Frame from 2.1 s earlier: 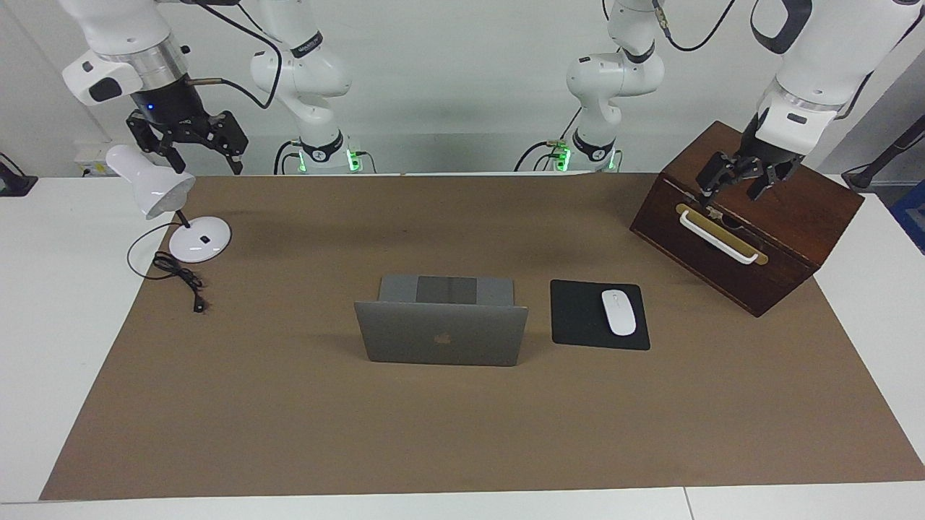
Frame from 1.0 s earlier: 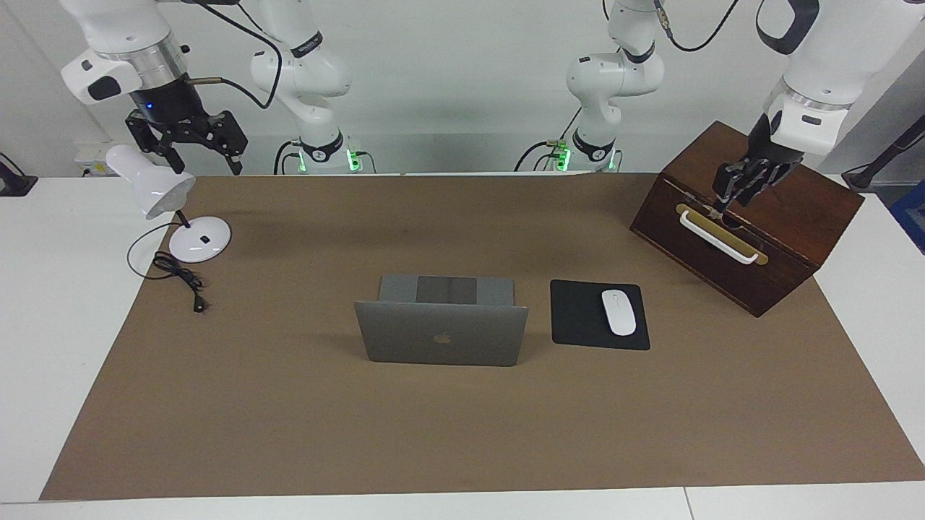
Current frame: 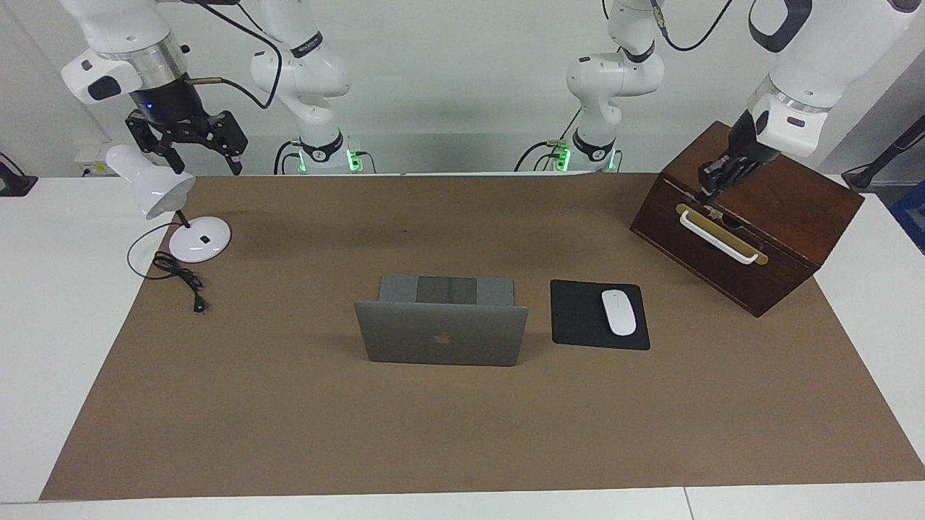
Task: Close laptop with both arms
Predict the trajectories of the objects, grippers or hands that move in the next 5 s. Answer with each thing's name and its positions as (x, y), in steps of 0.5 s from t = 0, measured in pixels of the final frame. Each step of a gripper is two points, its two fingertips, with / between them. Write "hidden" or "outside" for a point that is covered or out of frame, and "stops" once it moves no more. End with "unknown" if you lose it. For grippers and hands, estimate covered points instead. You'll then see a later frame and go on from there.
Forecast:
robot's left gripper: (690, 200)/(690, 200) (647, 209)/(647, 209) (626, 222)/(626, 222) (624, 233)/(624, 233) (601, 232)/(600, 231) (572, 231)/(572, 231) (548, 247)/(547, 247) (537, 260)/(537, 259) (531, 266)/(531, 265) (526, 274)/(525, 274) (519, 283)/(519, 283)

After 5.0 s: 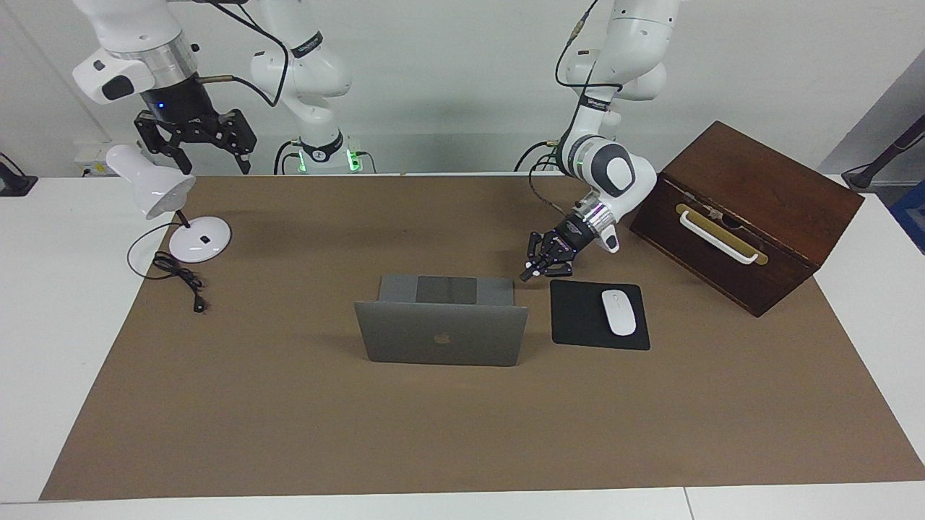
robot's left gripper: (519, 283)/(519, 283) (511, 288)/(510, 287) (502, 287)/(502, 287) stops
robot's right gripper: (189, 171)/(244, 171) (190, 171)/(244, 171) (190, 171)/(244, 171) (190, 171)/(244, 171) (190, 171)/(244, 171) (200, 175)/(239, 174) (220, 179)/(221, 179) (257, 202)/(258, 202) (310, 234)/(311, 234) (352, 274)/(353, 274) (390, 291)/(390, 291)

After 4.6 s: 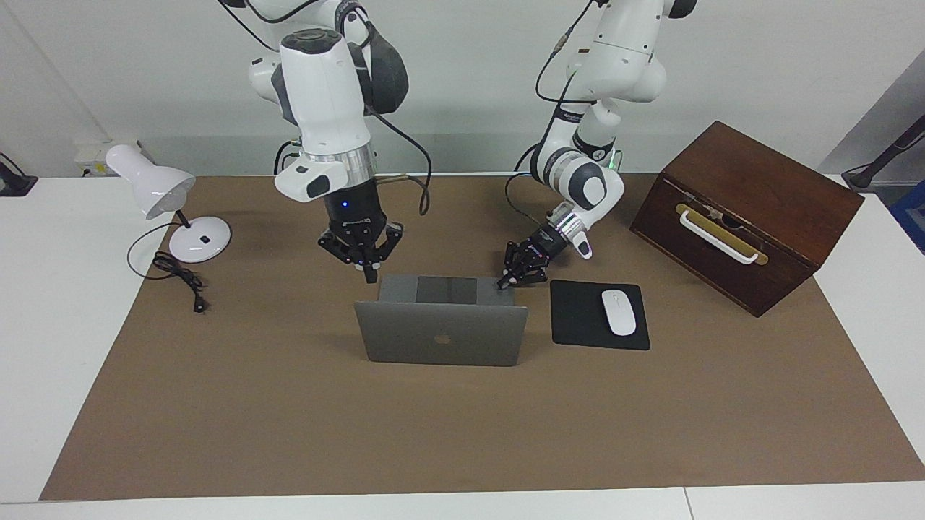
robot's right gripper: (368, 280)/(368, 280) (400, 295)/(400, 295) (425, 316)/(425, 316) (434, 327)/(435, 327) (434, 334)/(435, 334) (435, 338)/(435, 338) (445, 330)/(445, 330) (447, 329)/(448, 329) (448, 323)/(449, 323) stops

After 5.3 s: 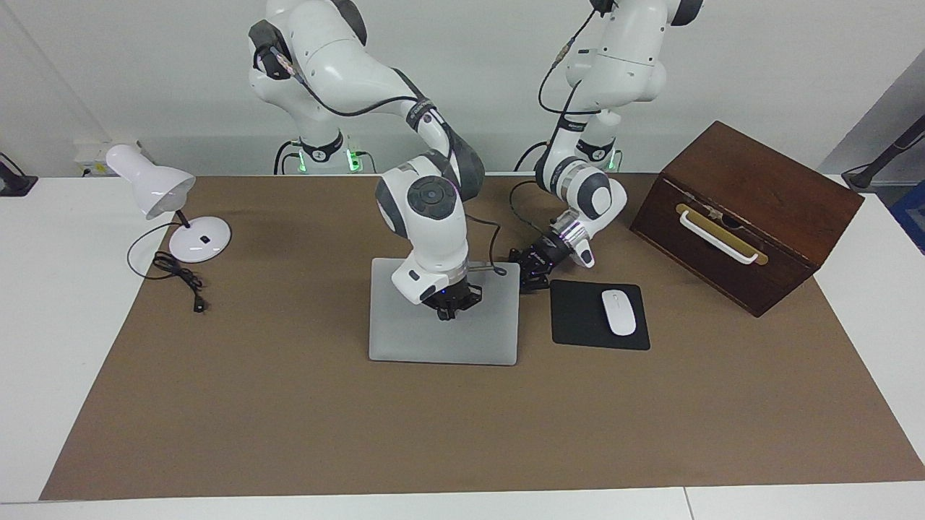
robot's left gripper: (505, 296)/(504, 296) (505, 296)/(504, 296) (505, 296)/(504, 296) (505, 296)/(504, 296) (505, 296)/(504, 296) (505, 296)/(504, 296) (505, 296)/(504, 296) (505, 297)/(505, 296) (511, 302)/(511, 302) (518, 306)/(518, 306) (522, 309)/(521, 309)
robot's right gripper: (451, 315)/(451, 316) (450, 316)/(450, 316) (448, 315)/(448, 315) (447, 315)/(448, 315) (447, 314)/(447, 314) (447, 314)/(447, 314) (446, 304)/(446, 304) (437, 288)/(438, 288) (392, 274)/(392, 274) (344, 257)/(345, 257) (293, 223)/(293, 223)

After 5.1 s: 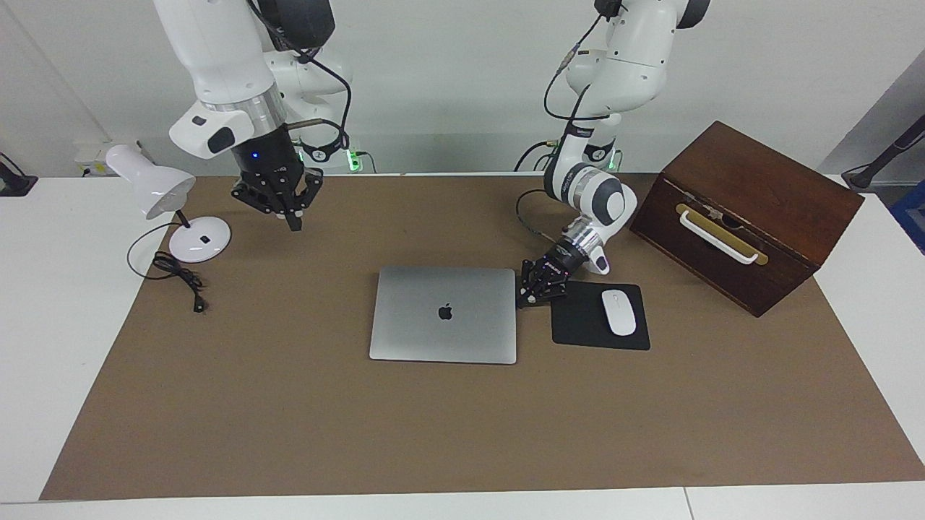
robot's left gripper: (522, 310)/(522, 309) (526, 312)/(526, 312) (542, 320)/(541, 320) (560, 336)/(560, 336) (599, 366)/(598, 366) (650, 374)/(650, 373) (701, 350)/(701, 350) (730, 298)/(730, 298) (720, 251)/(720, 250) (714, 244)/(728, 235) (718, 237)/(754, 223)
robot's right gripper: (287, 213)/(288, 212) (251, 182)/(279, 179) (191, 169)/(251, 165) (198, 179)/(255, 176) stops

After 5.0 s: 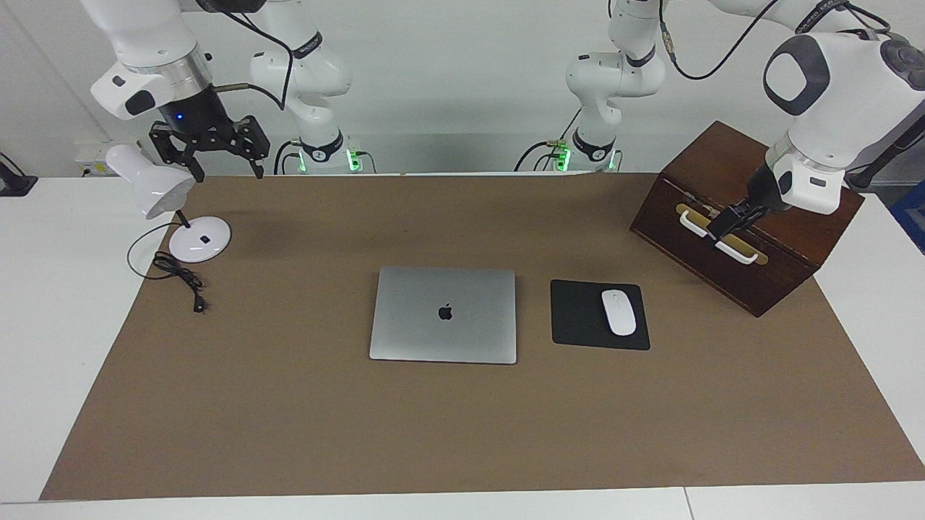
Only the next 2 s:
robot's left gripper: (718, 237)/(754, 223) (722, 218)/(761, 205) (716, 217)/(756, 205) (723, 211)/(766, 202) (729, 215)/(773, 206)

